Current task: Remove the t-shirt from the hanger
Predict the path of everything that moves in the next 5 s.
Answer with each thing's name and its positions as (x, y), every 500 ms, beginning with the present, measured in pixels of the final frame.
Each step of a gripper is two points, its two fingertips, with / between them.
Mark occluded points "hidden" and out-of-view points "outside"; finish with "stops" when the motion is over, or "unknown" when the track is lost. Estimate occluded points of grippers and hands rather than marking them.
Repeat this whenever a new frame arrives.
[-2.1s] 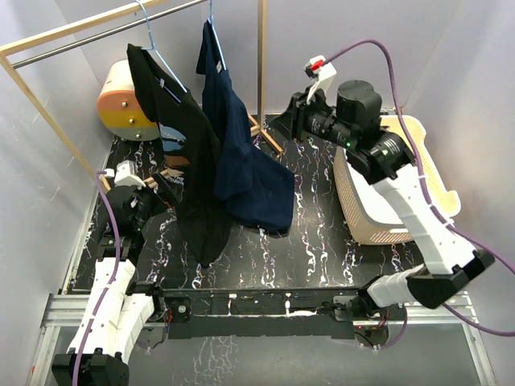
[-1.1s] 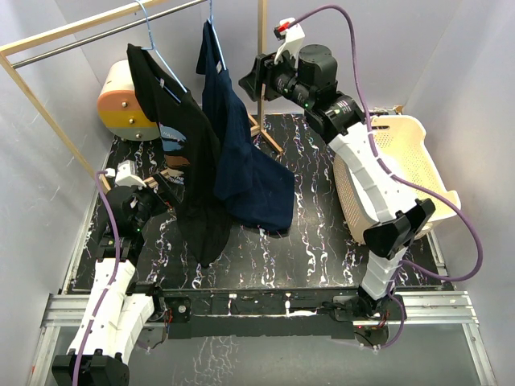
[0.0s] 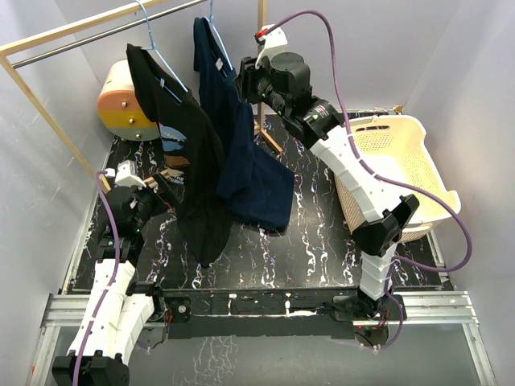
navy t-shirt: (241, 151) (240, 145) (240, 137) (247, 127) (251, 123) (264, 122) (289, 158) (295, 207) (285, 217) (281, 220) (275, 220)
light blue wire hanger: (219, 51) (220, 50) (223, 47) (229, 39) (237, 37) (259, 40) (284, 90) (274, 150) (264, 168) (261, 172) (259, 174)
robot's left gripper: (160, 193)/(182, 185) (161, 193)/(182, 185) (167, 187)/(176, 184) (162, 188)/(184, 182) (162, 189)/(183, 183) (161, 188)/(183, 182) (181, 173)/(198, 176) (216, 120)/(215, 136) (252, 140)/(245, 157) (261, 162)/(261, 162) (260, 162)/(260, 162)
robot's right gripper: (234, 82)/(244, 79) (241, 83)/(242, 83) (244, 77)/(246, 77) (255, 54)/(256, 54) (267, 51)/(268, 51) (283, 58)/(284, 58) (345, 123)/(346, 122) (322, 179)/(323, 178) (316, 186)/(317, 185) (318, 186)/(318, 186) (332, 211)/(341, 201)

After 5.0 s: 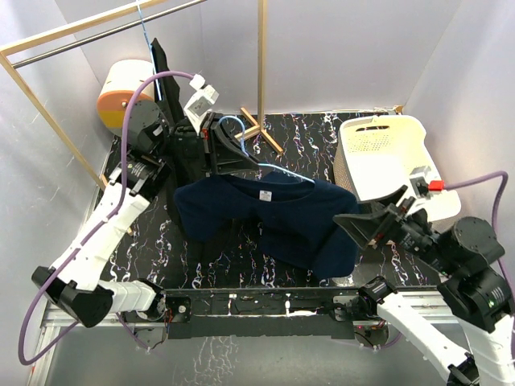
navy t-shirt: (274, 220) (266, 223) (264, 223) (269, 225) (263, 227) (249, 229) (246, 230) (245, 230) (249, 234) stops
light blue wire hanger: (259, 175) (254, 181) (252, 183) (256, 186) (258, 189) (257, 193) (256, 205) (258, 200) (280, 187) (279, 136) (243, 70)
robot's left gripper: (259, 163)/(259, 163) (252, 170)/(252, 170) (251, 173)/(251, 173) (247, 177)/(247, 177) (243, 178)/(243, 178) (248, 185)/(248, 185) (248, 196)/(248, 196) (253, 189)/(253, 189) (245, 165)/(252, 181) (186, 174)/(204, 185) (138, 202)/(159, 202)
robot's right gripper: (334, 213)/(343, 203) (337, 218)/(346, 212) (331, 205)/(331, 205) (378, 197)/(379, 197) (348, 202)/(350, 202) (340, 207)/(350, 198) (297, 204)/(303, 191) (294, 206)/(294, 205) (321, 203)/(321, 203) (302, 156)/(303, 155) (263, 76)/(264, 76)

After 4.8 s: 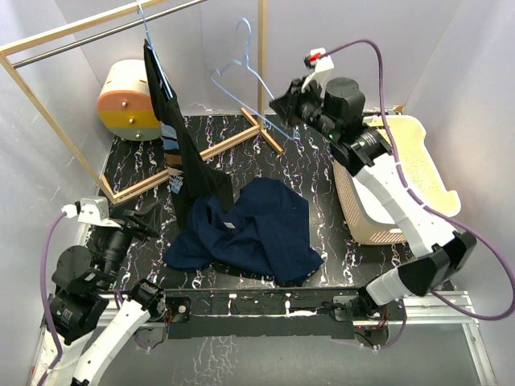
navy t-shirt: (249, 234) (249, 234) (249, 234) (249, 234) (249, 234) (249, 234) (249, 234) (251, 229) (268, 200) (316, 116) (369, 79)
black printed t-shirt: (186, 163) (186, 163) (186, 163) (186, 163) (186, 163) (186, 163) (186, 163) (185, 158) (186, 146) (195, 157) (195, 157)
light blue wire hanger: (250, 85) (229, 40) (225, 39) (224, 37) (220, 47) (224, 47) (222, 47) (221, 47) (225, 47) (221, 47) (225, 47)
robot's left gripper: (139, 195)/(160, 197) (138, 204)/(159, 203) (144, 204)/(166, 203) (147, 204)/(169, 203) stops
robot's right gripper: (271, 102)/(271, 102) (249, 60)/(250, 60) (241, 59)/(242, 59) (237, 68)/(251, 63) (243, 166)/(263, 148) (232, 251)/(246, 227) (229, 261)/(240, 235) (247, 234)/(251, 229) (264, 168)/(266, 168) (343, 58)/(345, 58) (436, 1)/(438, 3)

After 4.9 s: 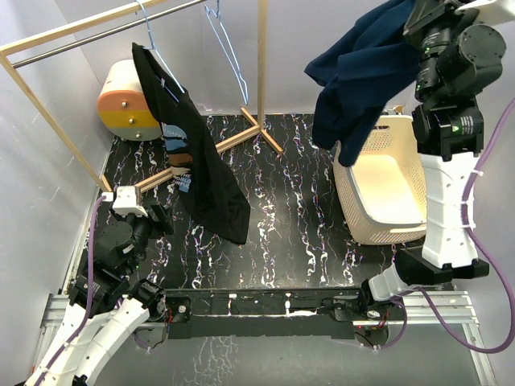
navy t-shirt: (364, 74) (400, 110) (407, 138) (383, 180) (382, 186) stops
black printed t-shirt: (195, 157) (195, 157) (195, 157) (195, 157) (195, 157) (195, 157) (195, 157) (195, 157) (193, 155) (192, 152) (196, 143)
robot's right gripper: outside (457, 53)/(459, 55) (441, 78)/(443, 79) (393, 155)/(394, 156) (371, 166)/(387, 175) (353, 119)/(363, 121) (205, 104)/(216, 95) (182, 113)/(199, 103) (185, 106)/(186, 105) (184, 104)/(185, 103) (192, 79)/(194, 79)

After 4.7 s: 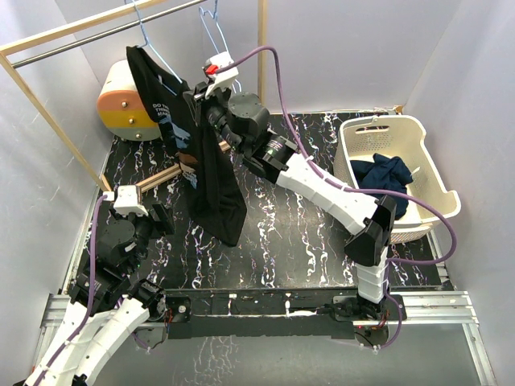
black printed t-shirt: (194, 149) (197, 138) (215, 144) (250, 190) (264, 237) (261, 244) (257, 244) (252, 242) (254, 241) (254, 244) (238, 250)
light blue wire hanger: (159, 59) (174, 53) (198, 69) (229, 133) (239, 197) (239, 213) (239, 214) (235, 213) (230, 216) (229, 220) (236, 222)
robot's left gripper: (148, 206)/(170, 205) (148, 206)/(170, 205) (146, 206)/(171, 205) (164, 189)/(192, 198) (219, 176)/(229, 206) (238, 194)/(238, 194) (237, 192)/(237, 192) (236, 191)/(236, 191) (229, 197)/(229, 197) (215, 209)/(215, 209) (222, 199)/(222, 199)
robot's right gripper: (187, 92)/(188, 92) (195, 74)/(196, 73) (229, 78)/(230, 77) (279, 164)/(280, 164) (301, 212)/(301, 211) (299, 220)/(299, 219) (314, 238)/(321, 222) (316, 237)/(319, 231) (347, 213)/(348, 212) (346, 209)/(347, 209) (313, 224)/(323, 218)

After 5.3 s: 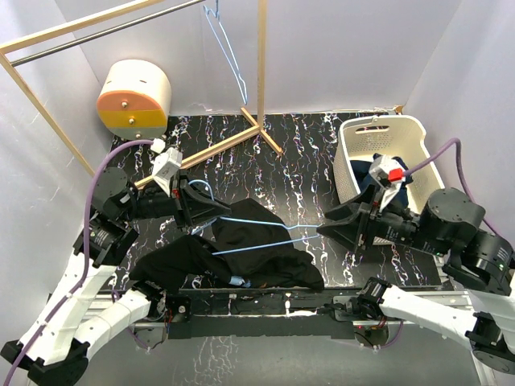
black printed t-shirt: (230, 254) (230, 253) (242, 247) (249, 246) (249, 246) (246, 241) stops
light blue wire hanger: (239, 227) (240, 227) (260, 210) (263, 223) (257, 226) (241, 198) (265, 217) (266, 173) (209, 96) (195, 63) (189, 39)
robot's left gripper: (231, 206)/(231, 206) (234, 207)/(234, 207) (217, 179)/(230, 193) (178, 186)/(199, 191) (174, 200)/(196, 204) (167, 205)/(188, 207) stops
robot's right gripper: (314, 225)/(321, 213) (274, 240)/(276, 232) (292, 227)/(293, 226) (292, 241)/(292, 240) (289, 245)/(289, 245) (258, 202)/(258, 201) (297, 243)/(298, 243) (291, 200)/(291, 199) (227, 122)/(227, 121) (200, 97)/(201, 96) (205, 75)/(206, 74)

